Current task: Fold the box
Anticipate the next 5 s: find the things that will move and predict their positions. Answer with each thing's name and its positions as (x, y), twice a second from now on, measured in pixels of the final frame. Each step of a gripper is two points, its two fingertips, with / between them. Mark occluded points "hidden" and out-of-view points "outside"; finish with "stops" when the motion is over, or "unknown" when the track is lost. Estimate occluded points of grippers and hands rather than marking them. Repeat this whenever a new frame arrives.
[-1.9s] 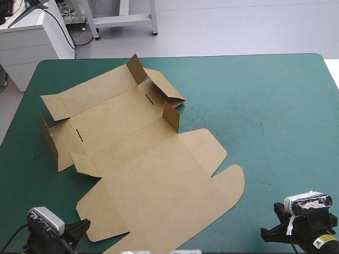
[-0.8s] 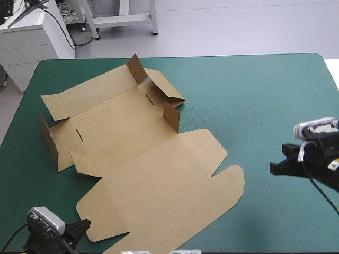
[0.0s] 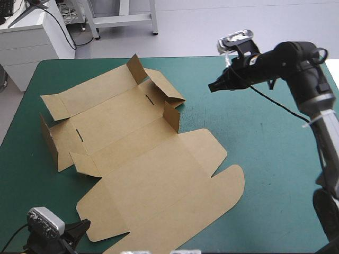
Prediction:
brown cardboard box: (142, 158) (142, 158) (142, 158) (142, 158) (143, 158) (144, 160) (145, 168) (145, 176) (140, 182) stops
right gripper: (218, 81)/(231, 75) (191, 89)/(205, 85) (171, 101)/(184, 100) (171, 114)/(181, 111) (172, 120)/(178, 117) (172, 118)/(175, 116) (168, 121)/(171, 119) (164, 124)/(166, 121) (154, 128)/(155, 126) (156, 128)/(159, 122) (206, 110)/(212, 102)

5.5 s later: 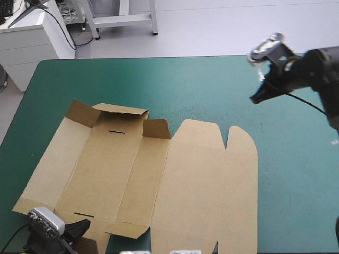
left gripper: (87, 220)/(90, 223) (87, 209)/(89, 212) (79, 156)/(80, 159) (55, 121)/(58, 124) (37, 125)/(42, 130) (19, 129)/(26, 136) (31, 160)/(43, 159) (37, 166)/(55, 164) (44, 172)/(66, 170) (49, 173)/(72, 175) (54, 175)/(67, 179)
right gripper: (263, 89)/(272, 80) (307, 164)/(315, 158) (290, 187)/(300, 185) (290, 187)/(300, 185) (290, 187)/(300, 185) (290, 187)/(300, 185) (289, 188)/(299, 186) stops

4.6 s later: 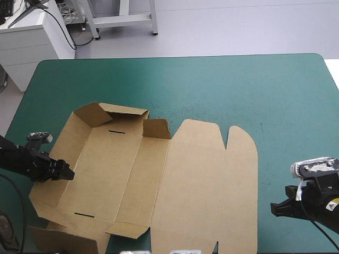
brown cardboard box: (146, 184) (146, 184) (150, 178) (157, 167) (183, 169) (202, 171) (208, 173) stops
left gripper: (50, 173)/(73, 176) (54, 175)/(66, 180) (65, 166)/(68, 168) (74, 141)/(77, 144) (135, 103)/(136, 105) (172, 100)/(172, 102) (177, 101)/(177, 104) stops
right gripper: (287, 188)/(297, 186) (287, 188)/(297, 186) (287, 188)/(297, 186) (287, 187)/(297, 184) (281, 187)/(291, 185) (279, 187)/(289, 185) (279, 187)/(289, 185) (279, 187)/(289, 185) (277, 187)/(284, 185) (270, 187)/(275, 184) (266, 175)/(269, 172)

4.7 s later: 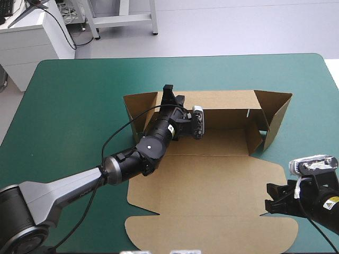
brown cardboard box: (210, 173) (210, 173) (210, 172) (210, 172) (209, 172) (207, 172) (202, 172) (194, 171) stops
right gripper: (268, 187)/(271, 184) (264, 165)/(267, 162) (264, 120)/(266, 116) (264, 75)/(267, 72) (263, 89)/(265, 87) (261, 108)/(263, 106) (253, 133)/(253, 130) (245, 139)/(245, 136) (237, 136)/(237, 133) (230, 132)/(230, 129) (227, 127)/(228, 124)

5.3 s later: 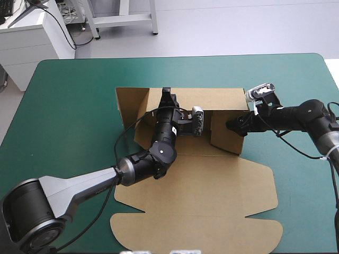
brown cardboard box: (193, 171) (200, 170) (202, 170) (203, 170) (203, 170) (209, 170) (206, 170) (203, 169) (197, 165) stops
left gripper: (171, 98)/(171, 101) (172, 99)/(172, 102) (172, 99)/(172, 102) (172, 99)/(172, 102) (176, 93)/(176, 110) (167, 88)/(169, 109) (93, 66)/(108, 84) (44, 77)/(62, 84) (52, 84)/(62, 90) (56, 94)/(60, 97) (60, 102)/(61, 106)
right gripper: (227, 126)/(227, 123) (236, 117)/(238, 114) (238, 115)/(244, 110) (237, 116)/(247, 111) (238, 116)/(243, 113) (239, 110)/(243, 108) (240, 110)/(244, 109) (235, 108)/(241, 106) (229, 99)/(241, 97) (235, 92)/(248, 89) (228, 106)/(245, 106)

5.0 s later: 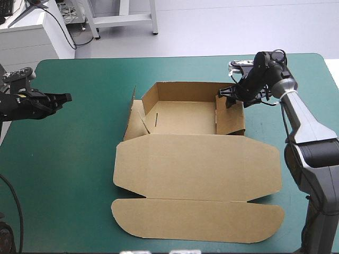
brown cardboard box: (197, 165) (198, 166) (200, 145) (203, 121) (180, 153) (164, 154) (147, 162) (143, 168) (138, 169) (148, 172) (163, 176)
left gripper: (60, 103)/(61, 106) (60, 103)/(61, 106) (61, 104)/(62, 107) (83, 98)/(84, 102) (104, 94)/(104, 97) (106, 93)/(106, 97) (104, 102)/(104, 107) (98, 122)/(99, 125) (83, 123)/(90, 124) (94, 125)/(102, 125) (117, 127)/(123, 127)
right gripper: (228, 107)/(245, 106) (233, 108)/(240, 107) (242, 90)/(247, 88) (258, 69)/(263, 68) (221, 91)/(226, 89) (206, 91)/(211, 90) (185, 97)/(190, 95) (175, 103)/(180, 102) (175, 107)/(180, 105) (188, 111)/(192, 110) (205, 117)/(210, 116)

